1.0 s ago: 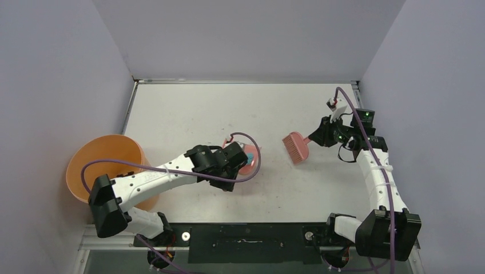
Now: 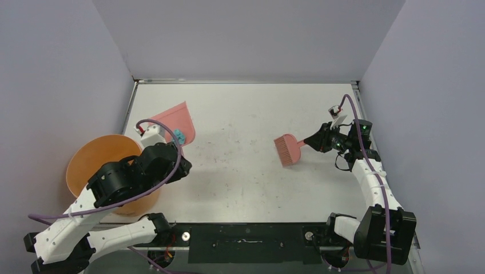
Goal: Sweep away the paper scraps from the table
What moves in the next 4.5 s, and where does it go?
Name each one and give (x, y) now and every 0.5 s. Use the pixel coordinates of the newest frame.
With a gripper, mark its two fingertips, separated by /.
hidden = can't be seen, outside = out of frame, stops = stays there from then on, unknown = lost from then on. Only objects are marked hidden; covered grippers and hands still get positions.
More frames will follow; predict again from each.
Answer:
pink dustpan: (173, 126) (131, 140) (129, 147) (150, 132) (177, 115) (218, 140) (239, 164) (249, 171) stops
pink hand brush: (291, 150) (291, 150) (291, 150) (291, 150) (291, 150) (296, 148) (307, 138) hidden hidden (322, 163)
blue paper scraps: (179, 136) (135, 151) (124, 167) hidden hidden hidden hidden hidden hidden hidden
robot's left gripper: (183, 167)/(190, 164) (157, 170)/(159, 166) (162, 162)/(161, 157) (157, 154)/(157, 149) (192, 152)/(198, 149) (214, 171)/(221, 171) (223, 191)/(229, 192) (232, 192)/(238, 193) (235, 189)/(242, 191) (218, 171)/(233, 177)
robot's right gripper: (305, 140)/(307, 139) (305, 140)/(307, 140) (305, 140)/(307, 140) (305, 140)/(307, 140) (305, 141)/(307, 140) (307, 142)/(308, 141) (324, 128)/(326, 126) (328, 145)/(329, 142) (311, 170)/(320, 151) (299, 155)/(316, 142)

